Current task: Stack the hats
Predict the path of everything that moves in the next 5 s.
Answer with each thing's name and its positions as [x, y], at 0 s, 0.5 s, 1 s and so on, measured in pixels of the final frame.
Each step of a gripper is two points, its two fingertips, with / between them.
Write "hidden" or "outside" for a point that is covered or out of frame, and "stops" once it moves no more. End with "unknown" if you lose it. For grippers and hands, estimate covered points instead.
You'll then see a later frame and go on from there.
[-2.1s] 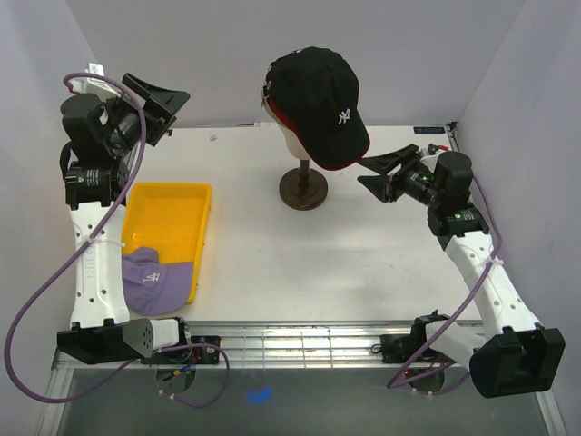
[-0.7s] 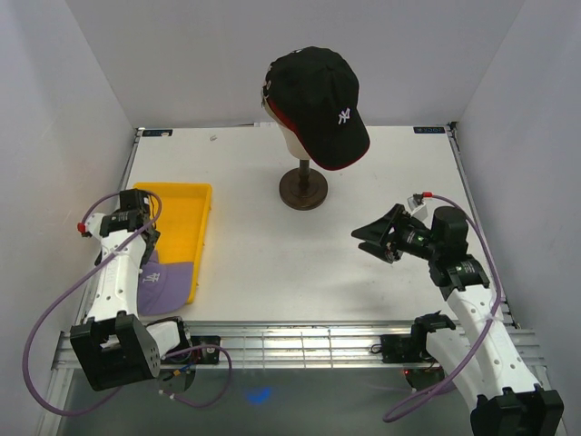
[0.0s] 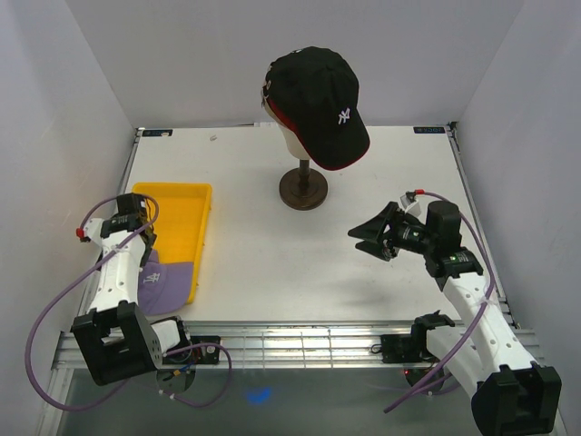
purple LA cap: [153, 281] [154, 277] [158, 254] [157, 221] [160, 211] [162, 209] [164, 208] [164, 207] [164, 204] [169, 197] [193, 160]
robot's left gripper: [129, 280]/[141, 253] [141, 266]/[141, 266] [140, 241]/[140, 241] [136, 210]/[136, 210] [142, 201]/[142, 201] [144, 197]/[144, 197] [147, 198]/[147, 198] [148, 195]/[148, 195] [147, 193]/[147, 193] [149, 192]/[149, 192] [102, 126]/[118, 99]
robot's right gripper: [349, 232]/[355, 244] [347, 233]/[353, 244] [349, 225]/[355, 235] [334, 204]/[343, 209] [255, 240]/[271, 235] [203, 235]/[224, 226] [181, 233]/[202, 224] [174, 234]/[194, 226] [174, 233]/[190, 227] [182, 223]/[183, 223] [207, 183]/[207, 183]

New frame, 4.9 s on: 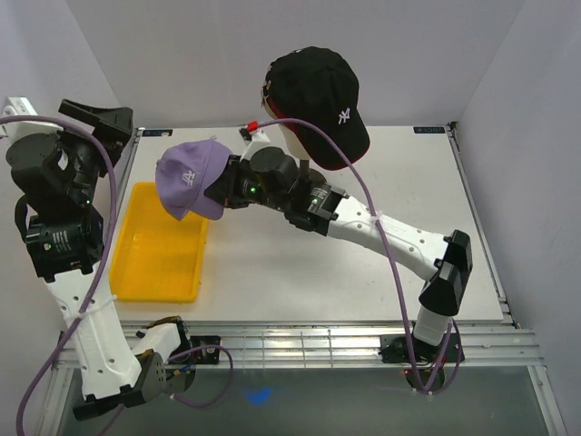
purple LA cap: [192, 179] [194, 85] [309, 3] [318, 24] [322, 40] [324, 49] [326, 59] [330, 68] [329, 76] [328, 82] [327, 87]
robot's left gripper: [111, 136]/[127, 109] [78, 128]/[94, 102] [113, 144]/[126, 120] [119, 143]/[131, 120] [122, 142]/[133, 120] [126, 143]/[137, 121] [128, 143]/[139, 122] [129, 144]/[141, 122] [133, 144]/[144, 122] [148, 133]/[156, 115] [192, 109]/[200, 94]
robot's right gripper: [205, 193]/[206, 193] [219, 100]/[220, 100] [331, 9]/[331, 9] [347, 48]/[346, 48] [352, 57]/[352, 57] [350, 62]/[350, 62] [354, 89]/[354, 89] [357, 101]/[357, 101] [357, 112]/[357, 112] [355, 120]/[355, 120] [351, 121]/[348, 126]

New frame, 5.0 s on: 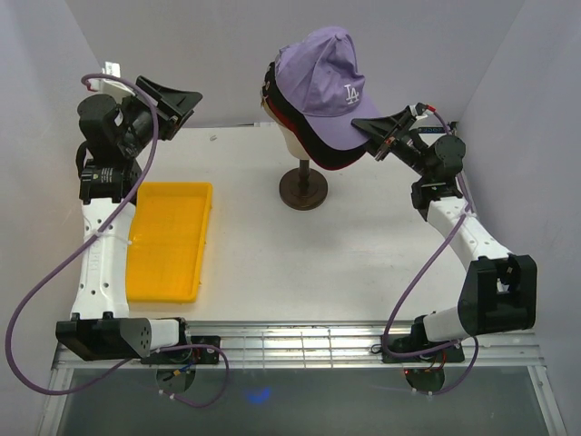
robot's left gripper: [190, 108]/[198, 94] [194, 112]/[203, 99] [195, 115]/[204, 102] [196, 115]/[204, 104] [212, 94]/[222, 81] [229, 57]/[243, 49] [251, 54]/[263, 51] [255, 48]/[266, 49] [269, 55]/[279, 58] [271, 57]/[272, 57] [272, 59]/[272, 59]
robot's right gripper: [351, 121]/[349, 125] [354, 126]/[349, 136] [359, 130]/[359, 131] [358, 119]/[358, 119] [357, 121]/[357, 121] [356, 119]/[356, 119] [354, 116]/[354, 116] [353, 114]/[353, 114] [353, 112]/[353, 112] [352, 120]/[352, 120] [352, 128]/[352, 128]

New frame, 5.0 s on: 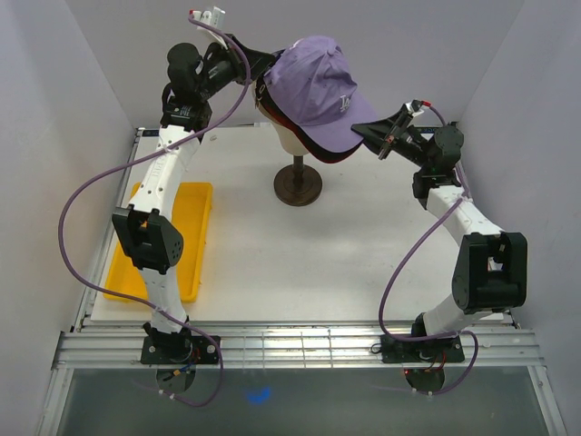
robot's left gripper: [272, 59]/[272, 59] [272, 60]/[272, 60] [271, 60]/[271, 60] [267, 61]/[267, 61] [267, 61]/[267, 61] [262, 61]/[268, 60] [258, 61]/[269, 59] [255, 61]/[269, 59] [247, 54]/[260, 51] [225, 55]/[238, 51] [218, 123]/[234, 121]
robot's right gripper: [352, 128]/[352, 128] [351, 132]/[351, 132] [350, 133]/[350, 134] [360, 147]/[359, 152] [359, 155]/[359, 159] [362, 142]/[362, 147] [363, 136]/[363, 140] [363, 136]/[363, 140] [364, 133]/[364, 137] [381, 133]/[381, 137] [406, 158]/[412, 164]

